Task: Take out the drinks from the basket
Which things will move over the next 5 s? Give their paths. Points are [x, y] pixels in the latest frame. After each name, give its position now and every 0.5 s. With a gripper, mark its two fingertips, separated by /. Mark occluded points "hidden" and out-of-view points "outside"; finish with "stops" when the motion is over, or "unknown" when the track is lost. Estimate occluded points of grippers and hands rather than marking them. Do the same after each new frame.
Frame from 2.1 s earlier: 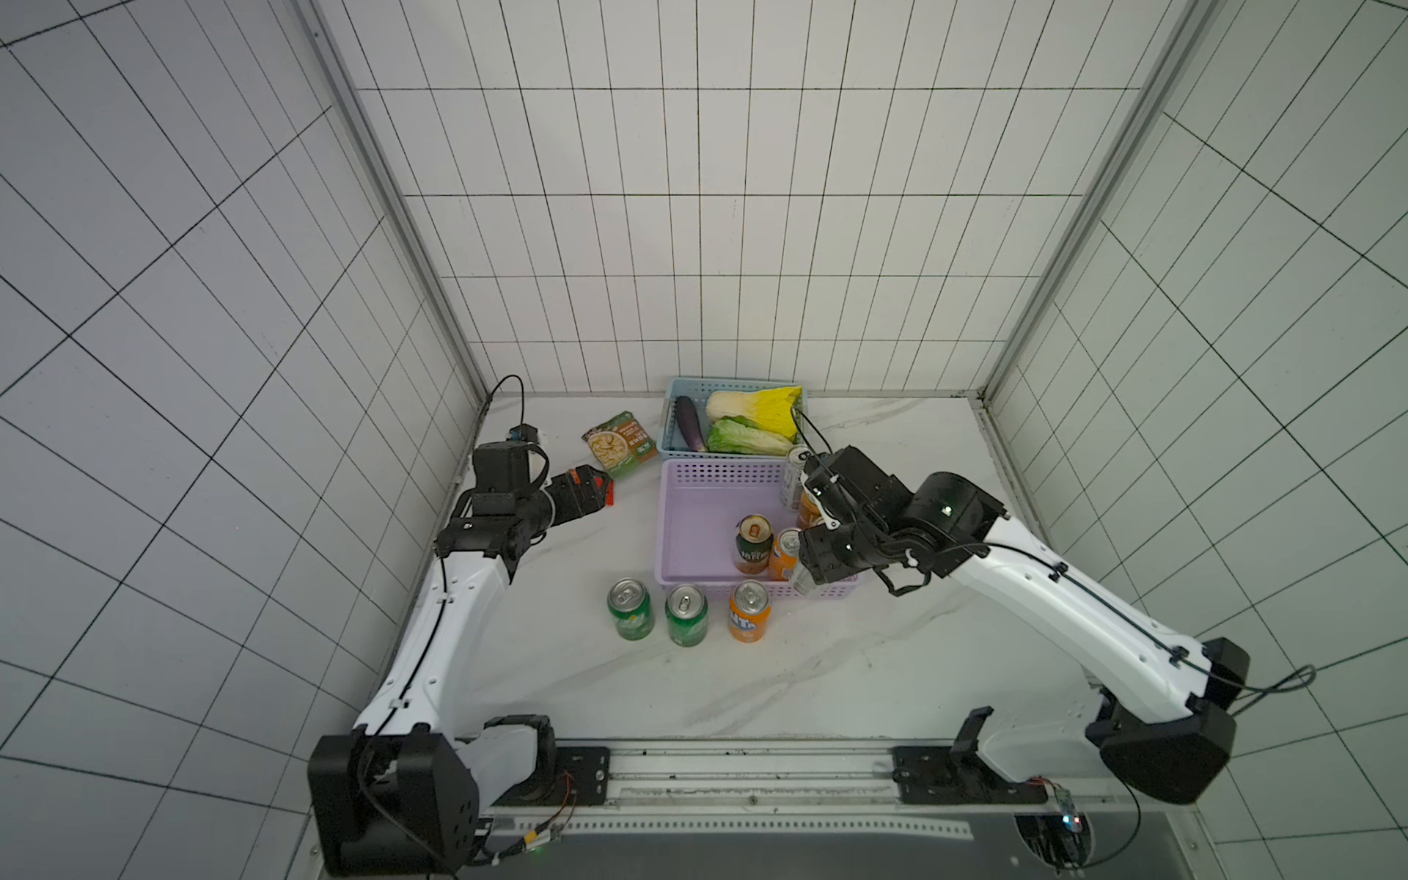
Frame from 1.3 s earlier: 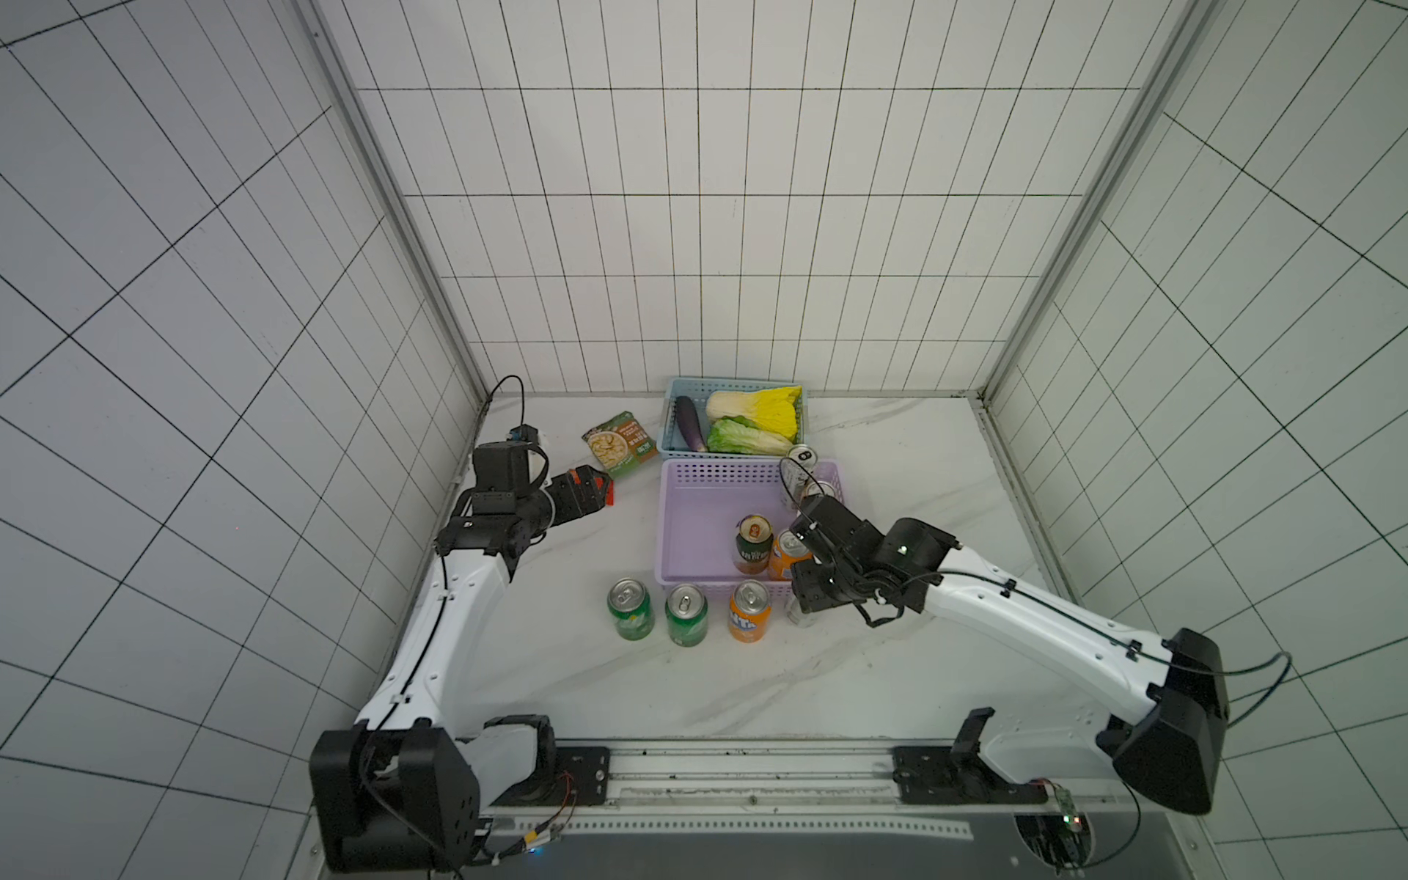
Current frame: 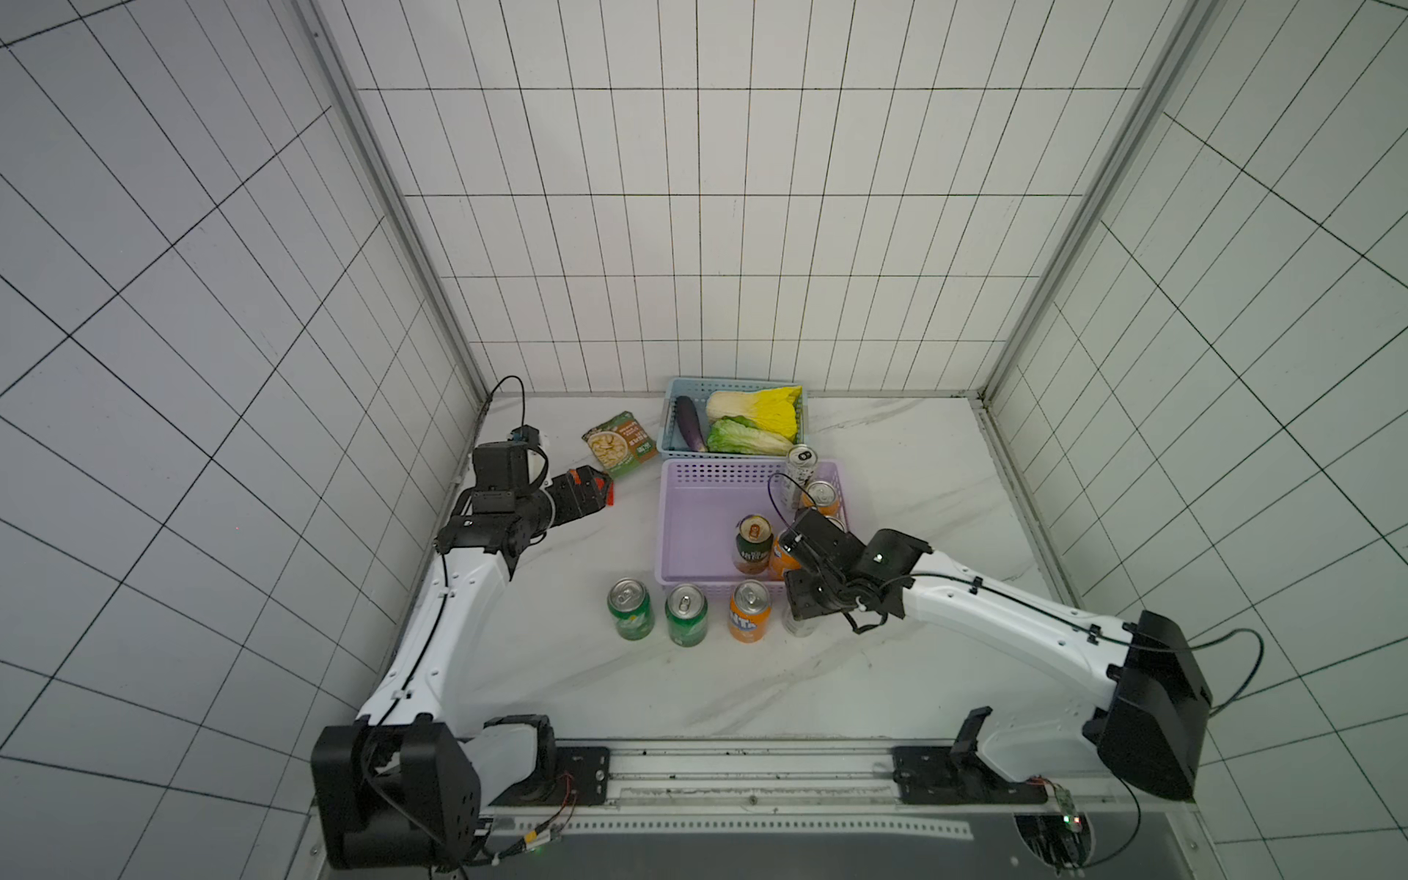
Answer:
tall silver can: [799, 475] [799, 475] [799, 475] [799, 475] [799, 475] [799, 475] [799, 475] [803, 470] [812, 456] [837, 458] [872, 474]
robot's right gripper: [791, 597]/[825, 590] [784, 592]/[831, 582] [798, 527]/[849, 522] [802, 481]/[850, 477] [781, 461]/[825, 457] [781, 461]/[817, 458] [785, 462]/[815, 459] [787, 457]/[817, 453] [795, 436]/[826, 432] [817, 424]/[851, 420] [854, 421]/[891, 417]

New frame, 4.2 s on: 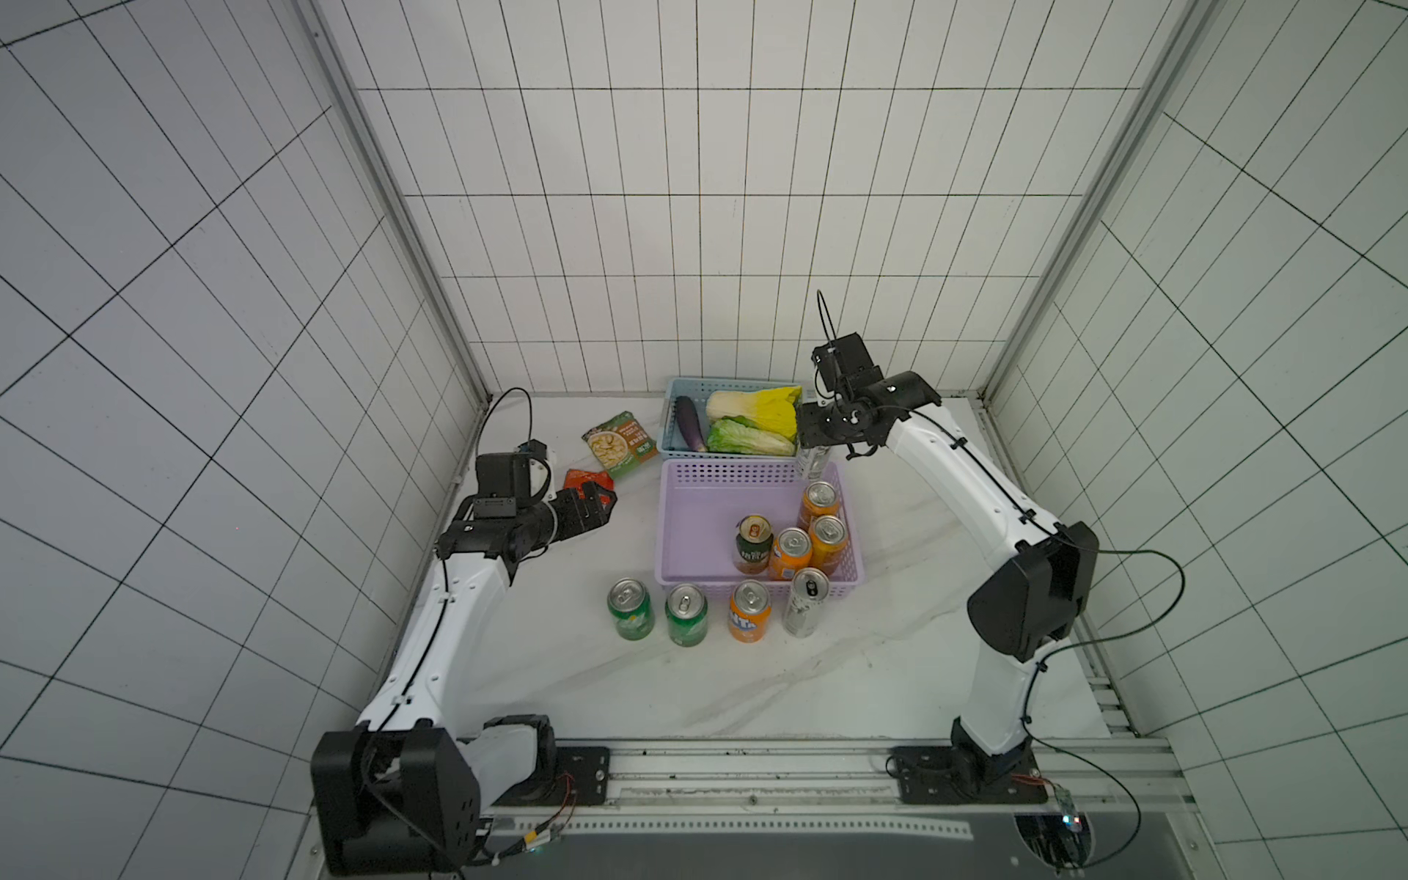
tall silver can: [816, 449] [851, 464] [886, 480] [902, 520] [903, 568] [894, 598] [879, 604] [869, 605] stops
robot's left gripper: [564, 517]/[611, 499] [564, 517]/[610, 499] [564, 517]/[610, 499] [563, 516]/[610, 499] [562, 516]/[609, 498] [562, 516]/[608, 498] [561, 516]/[608, 498] [561, 516]/[608, 498] [561, 516]/[607, 498] [566, 515]/[611, 498] [616, 506]/[666, 505]
robot's right gripper: [803, 429]/[835, 425] [830, 420]/[866, 416] [874, 439]/[914, 435] [883, 500]/[923, 495] [895, 544]/[935, 542] [879, 577]/[916, 577] [867, 582]/[903, 584] [857, 586]/[892, 587] [854, 587]/[890, 588] [847, 580]/[901, 582] [873, 552]/[934, 556]

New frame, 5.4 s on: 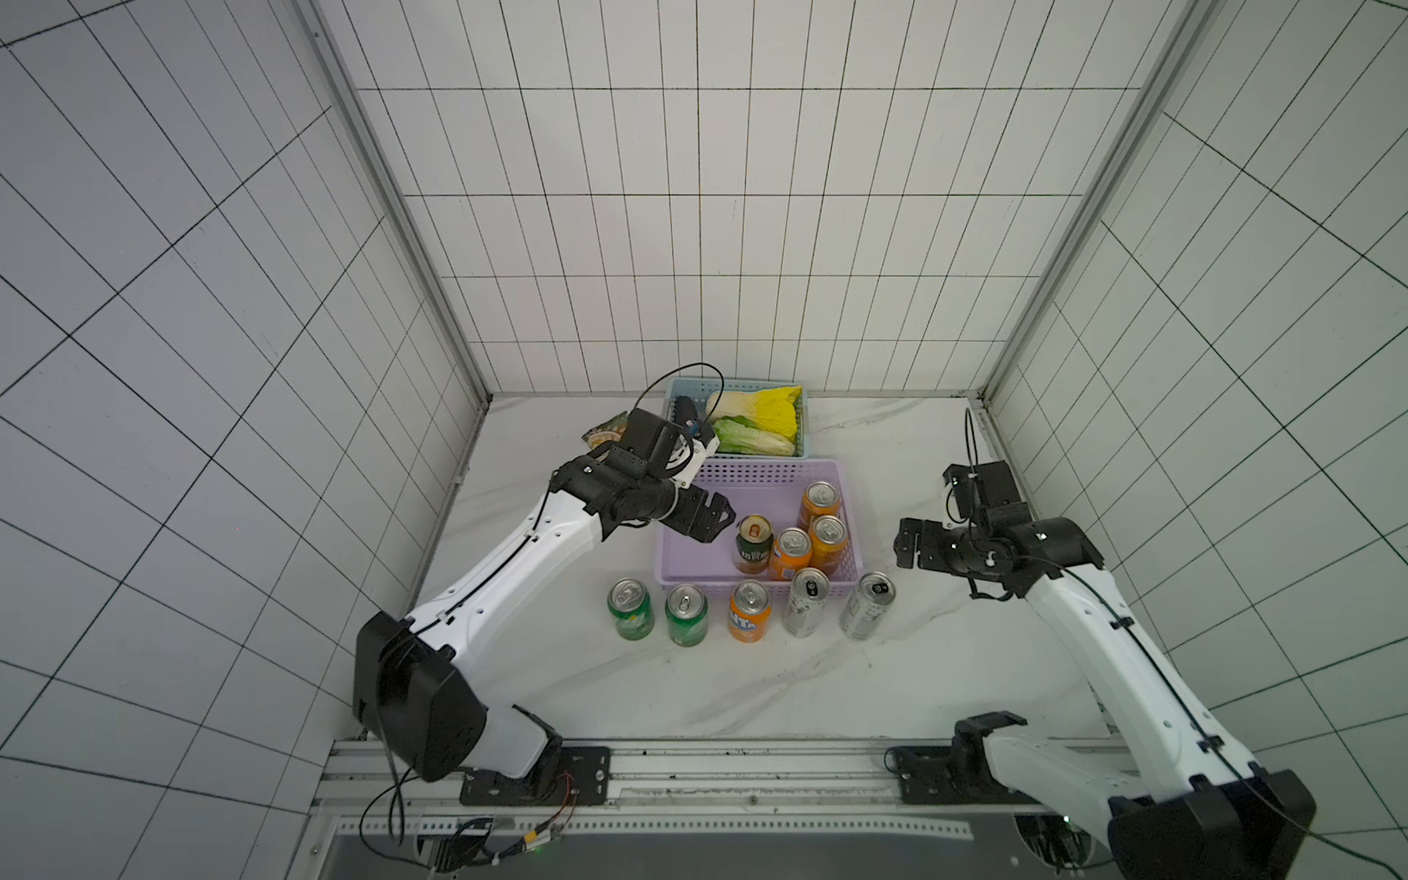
dark green and gold can: [755, 543] [755, 543] [755, 543] [755, 543] [755, 543] [750, 530] [734, 516] hidden hidden hidden hidden
robot's left gripper: [682, 494]/[728, 518] [718, 501]/[754, 538] [731, 524]/[760, 562] [743, 530]/[767, 562] [743, 531]/[763, 557] [739, 515]/[762, 541] [723, 495]/[750, 521] [699, 493]/[730, 521] [648, 548]/[683, 573] [619, 598]/[658, 615] [618, 636]/[658, 647]

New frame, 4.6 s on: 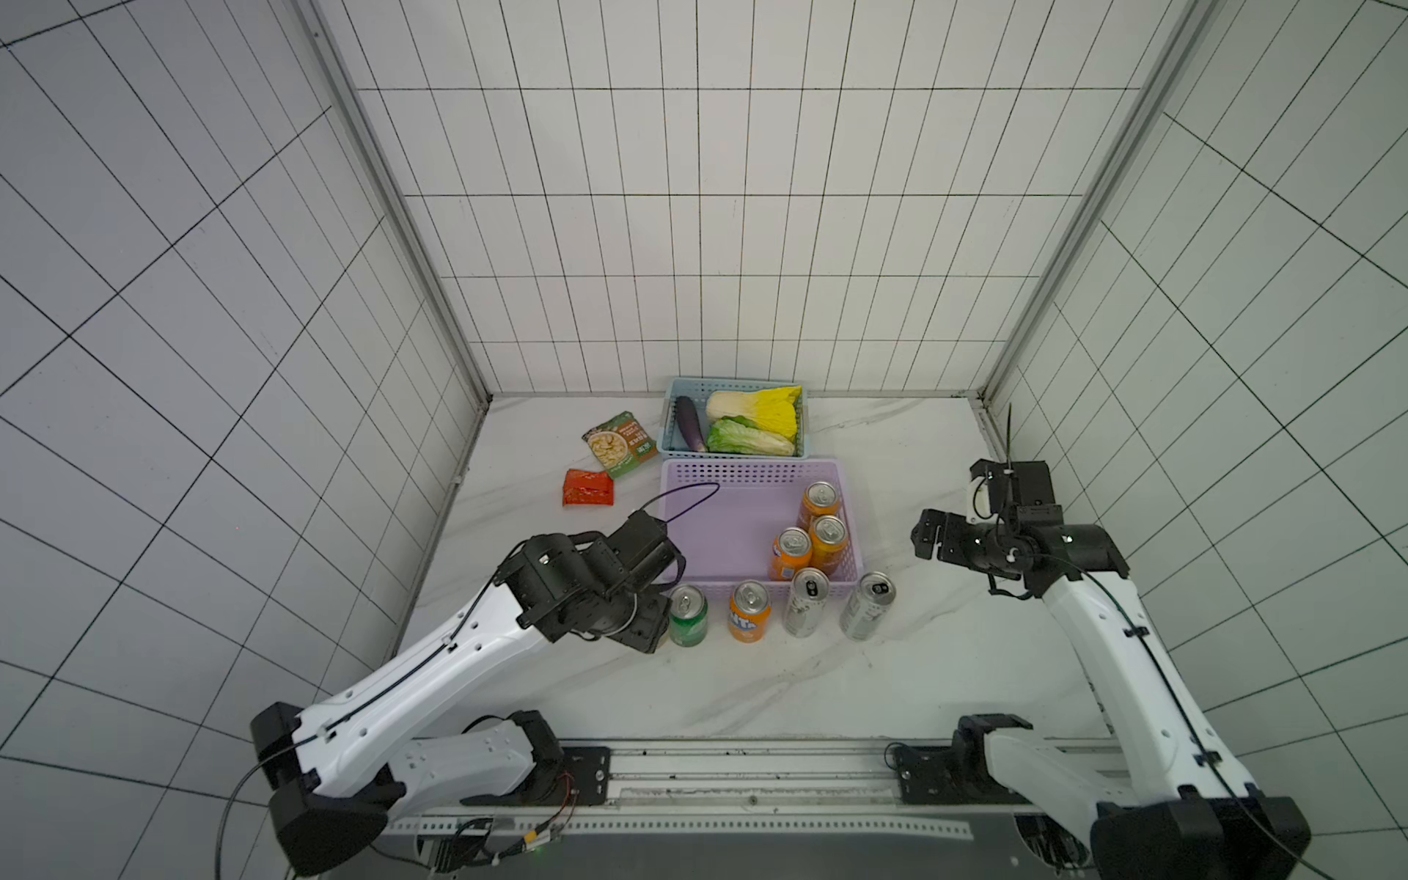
robot's left gripper: [618, 609]/[658, 625] [619, 640]/[659, 650] [624, 652]/[663, 661] [631, 659]/[670, 666] [631, 655]/[677, 663] [638, 618]/[692, 629] [676, 550]/[729, 572] [727, 499]/[775, 522] [761, 497]/[806, 519] [773, 521]/[816, 544] [774, 535]/[813, 559]

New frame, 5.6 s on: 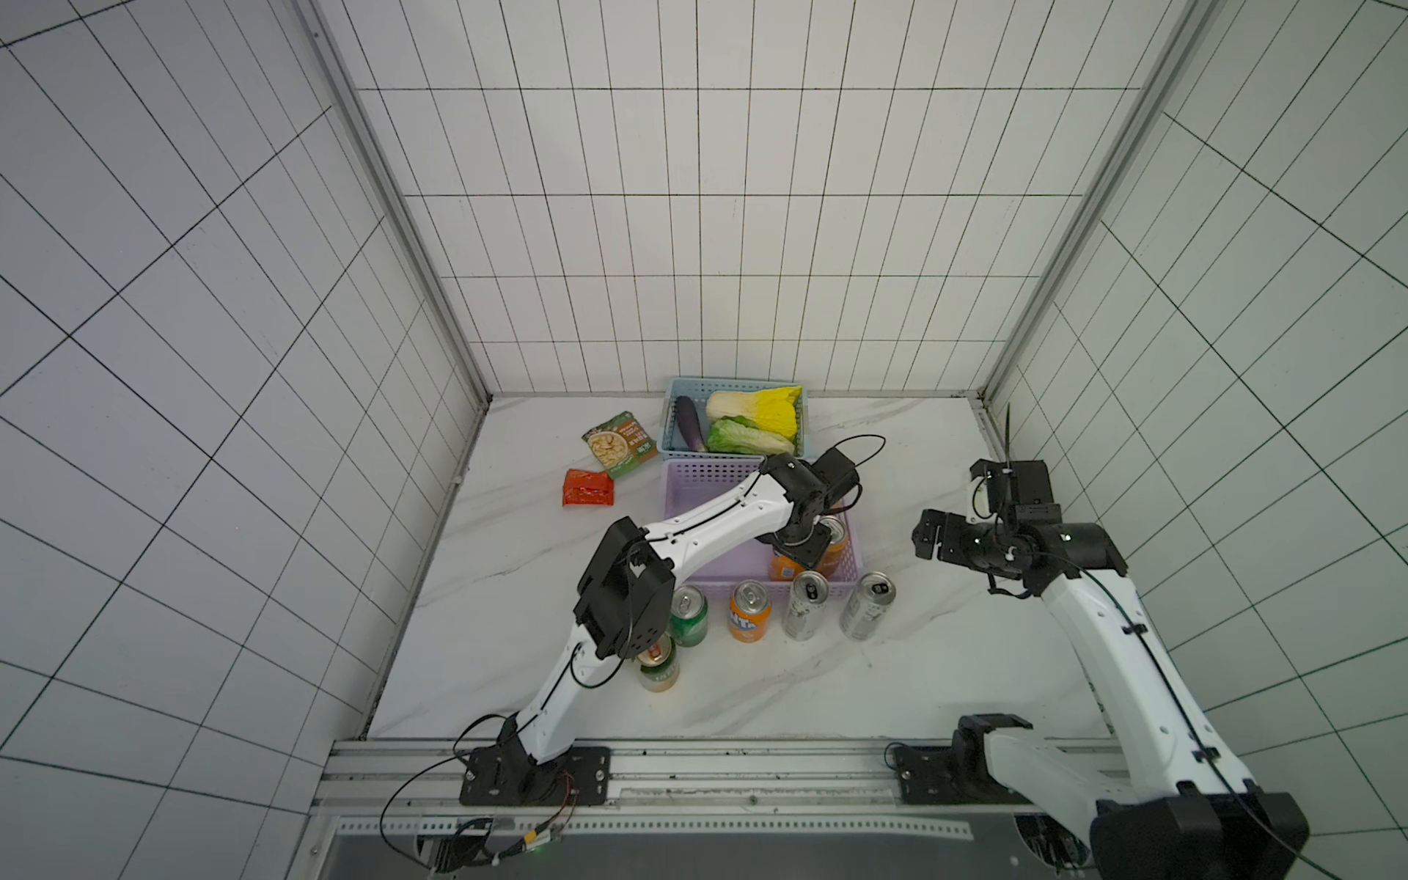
orange soda can: [790, 554] [776, 552] [763, 538] [754, 529] [744, 549] [736, 590] [727, 631] [723, 650] stops
robot's left gripper: [776, 541]/[809, 560] [776, 539]/[806, 558] [749, 517]/[781, 535] [738, 509]/[772, 528] [725, 524]/[761, 547] [699, 579]/[736, 606] [701, 619]/[736, 647] [704, 634]/[737, 660] [707, 639]/[739, 664] [708, 637]/[743, 664] [704, 626]/[748, 659]

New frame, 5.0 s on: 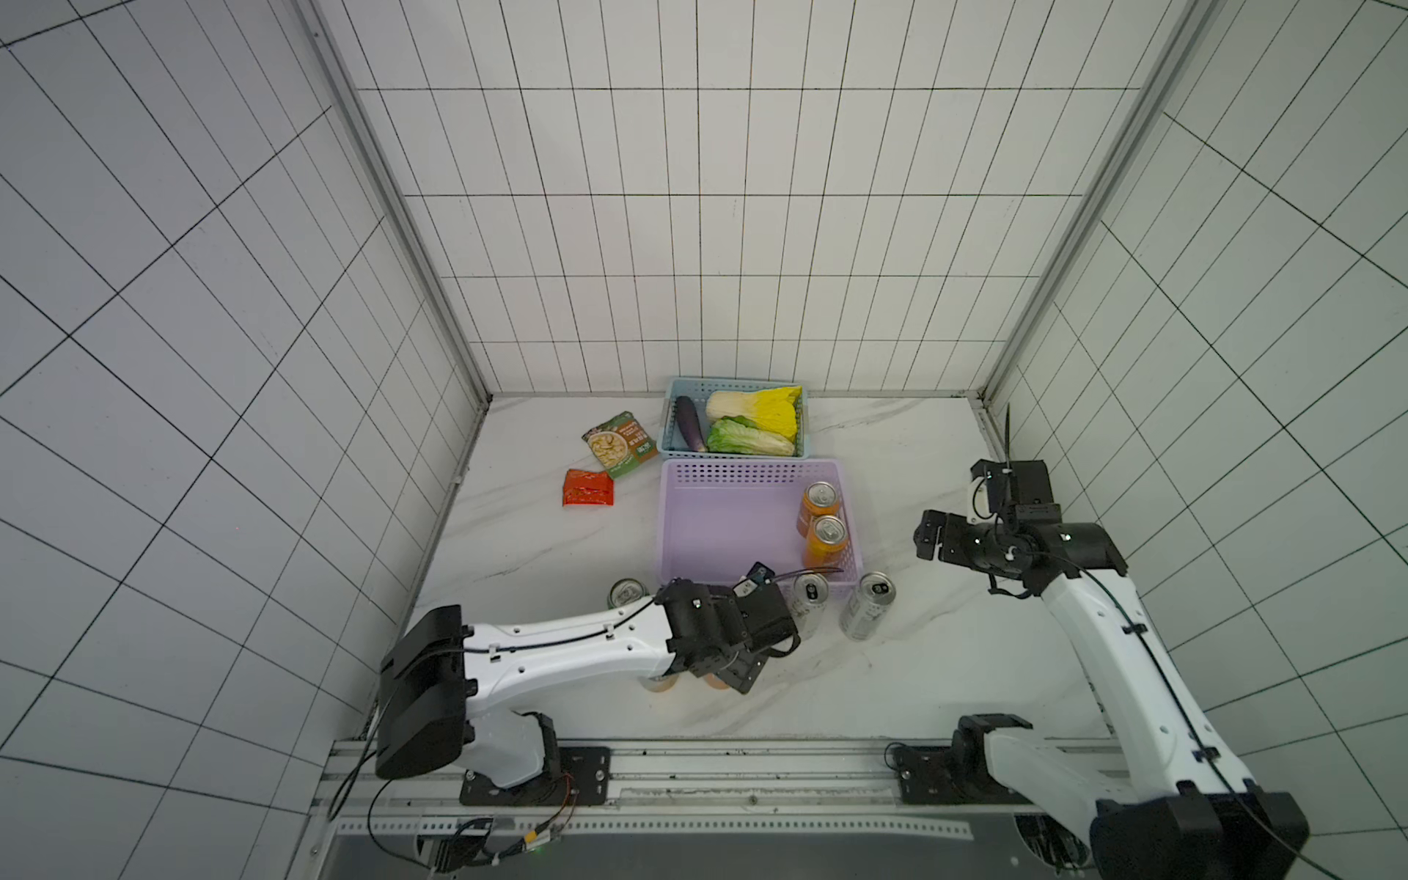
orange soda can: [825, 543] [825, 543] [825, 543] [825, 543] [825, 543] [825, 543] [825, 543] [821, 539] [809, 533] [792, 558] [777, 594]
robot's left gripper: [704, 626]/[748, 659] [697, 589]/[747, 623] [619, 525]/[680, 544] [567, 509]/[626, 509] [555, 525]/[609, 516] stops
robot's right gripper: [917, 536]/[977, 550] [912, 526]/[972, 540] [871, 518]/[930, 522] [829, 522]/[885, 518] [809, 534]/[860, 526] [802, 544]/[847, 537] [804, 544]/[841, 538] [806, 546]/[842, 539] [795, 525]/[833, 515] [776, 549]/[815, 529] [760, 616]/[796, 585]

